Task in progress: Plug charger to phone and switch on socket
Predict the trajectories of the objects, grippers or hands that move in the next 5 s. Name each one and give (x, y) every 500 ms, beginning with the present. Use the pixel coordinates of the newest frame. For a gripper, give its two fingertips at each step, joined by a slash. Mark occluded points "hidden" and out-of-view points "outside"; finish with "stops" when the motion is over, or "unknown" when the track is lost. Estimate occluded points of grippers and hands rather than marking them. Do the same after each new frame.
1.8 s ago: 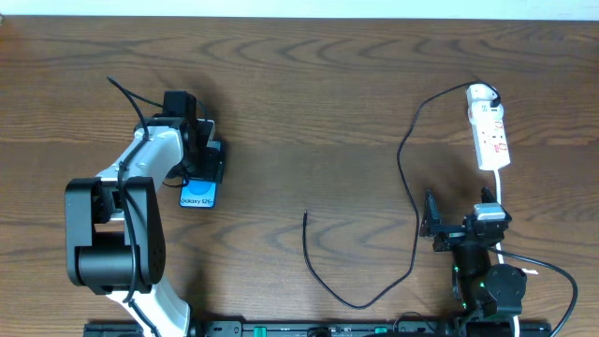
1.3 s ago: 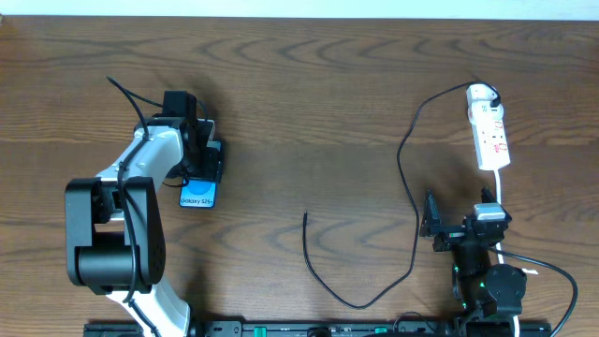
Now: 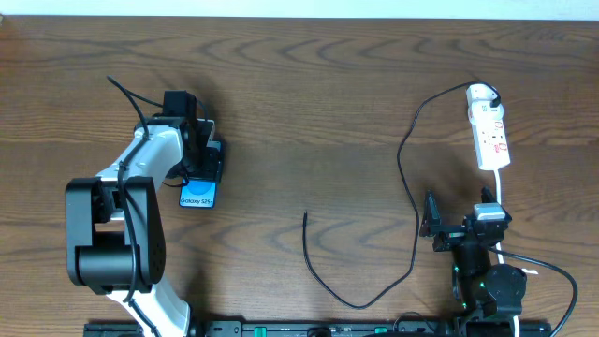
blue-screen Galaxy smartphone: (201, 174) (202, 173) (206, 166) (216, 159) (242, 149) (264, 132) (273, 115) (273, 111) stops
robot's left gripper: (188, 172)/(218, 175) (186, 176)/(216, 180) (184, 167)/(215, 170) (207, 157)/(235, 158) (236, 153)/(259, 149) (261, 134)/(275, 121) (269, 122)/(276, 99) (270, 122)/(275, 91) (266, 122)/(266, 87) stops

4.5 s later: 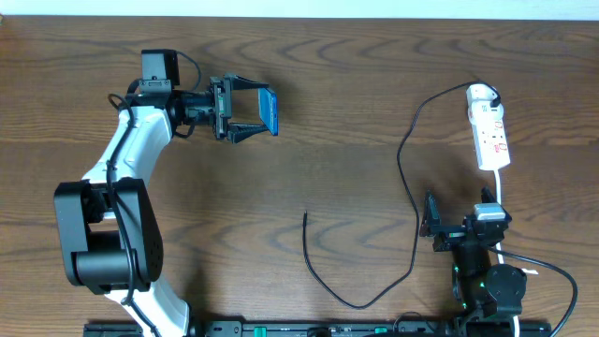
blue-screen Galaxy smartphone: (268, 110) (269, 110) (269, 110) (269, 110) (269, 110) (269, 110) (268, 111) (267, 100) (273, 92) (279, 85) (285, 77)
robot's left gripper: (267, 122)/(267, 87) (268, 122)/(267, 87) (268, 123)/(267, 87) (268, 123)/(267, 87) (268, 123)/(267, 87) (268, 123)/(267, 87) (267, 122)/(267, 87) (264, 111)/(268, 82) (279, 99)/(287, 73) (282, 88)/(290, 61) (281, 87)/(289, 60)
robot's right gripper: (428, 192)/(480, 186) (428, 192)/(480, 186) (428, 192)/(480, 186) (428, 192)/(480, 186) (428, 192)/(480, 186) (428, 192)/(480, 186) (428, 192)/(480, 186) (428, 192)/(480, 186) (428, 192)/(480, 186) (427, 192)/(478, 186) (416, 194)/(458, 185)

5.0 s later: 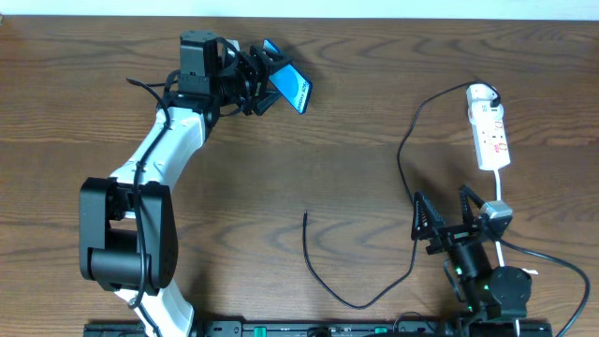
blue-screen Galaxy smartphone: (285, 77) (285, 76) (284, 75) (285, 76) (294, 79) (304, 80) (312, 82) (326, 83) (332, 83) (337, 83) (338, 84)
robot's left gripper: (281, 87)/(289, 60) (281, 87)/(289, 59) (279, 86)/(287, 58) (278, 86)/(286, 58) (290, 91)/(299, 62) (296, 92)/(305, 64) (305, 95)/(315, 66) (322, 97)/(332, 68) (328, 99)/(339, 70) stops
robot's right gripper: (416, 194)/(458, 185) (396, 164)/(436, 149) (353, 142)/(384, 121) (331, 139)/(359, 108) (316, 130)/(345, 105) (312, 121)/(345, 99) (313, 116)/(347, 97) (316, 111)/(349, 96) (321, 107)/(348, 97) (327, 105)/(343, 99) (330, 103)/(341, 99)

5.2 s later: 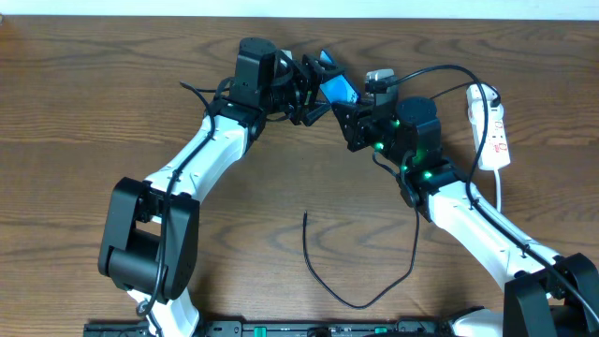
blue-screen Galaxy smartphone: (339, 84) (338, 86) (338, 88) (342, 85) (366, 74) (386, 57) (361, 55) (333, 65) (323, 69) stops
robot's left gripper: (333, 100)/(343, 71) (333, 99)/(342, 70) (332, 99)/(342, 70) (334, 104)/(346, 69) (329, 100)/(340, 66) (313, 72)/(319, 42) (311, 67)/(317, 37) (313, 61)/(321, 30) (309, 56)/(317, 25) (311, 45)/(313, 37) (311, 42)/(312, 41)
robot's right gripper: (331, 103)/(340, 99) (339, 100)/(340, 99) (341, 99)/(341, 99) (340, 98)/(340, 98) (379, 78)/(379, 78) (387, 67)/(387, 67) (366, 66)/(366, 66) (334, 77)/(334, 77) (323, 82)/(323, 82) stops

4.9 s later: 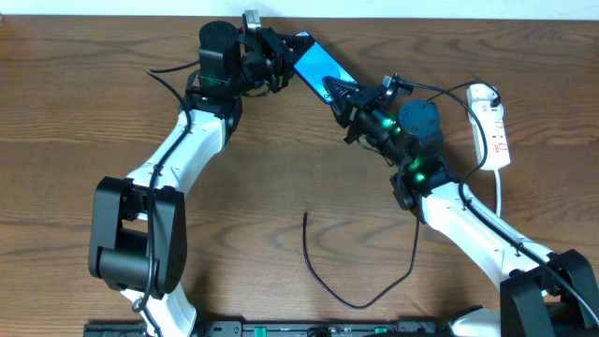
blue-screen Galaxy smartphone: (322, 68) (321, 69) (302, 66) (272, 71) (240, 78) (209, 86) (202, 88) stops
robot's left gripper: (311, 42)/(312, 41) (312, 41)/(312, 40) (299, 38)/(299, 37) (236, 37)/(236, 36) (235, 55)/(235, 54) (211, 53)/(211, 53) stops
robot's right gripper: (321, 82)/(321, 82) (324, 68)/(317, 95) (325, 63)/(317, 99) (323, 70)/(326, 97) (310, 91)/(331, 110) (312, 133)/(350, 139) (297, 162)/(339, 166) (288, 199)/(324, 204) (292, 212)/(331, 217) (288, 220)/(322, 223) (298, 223)/(314, 225)

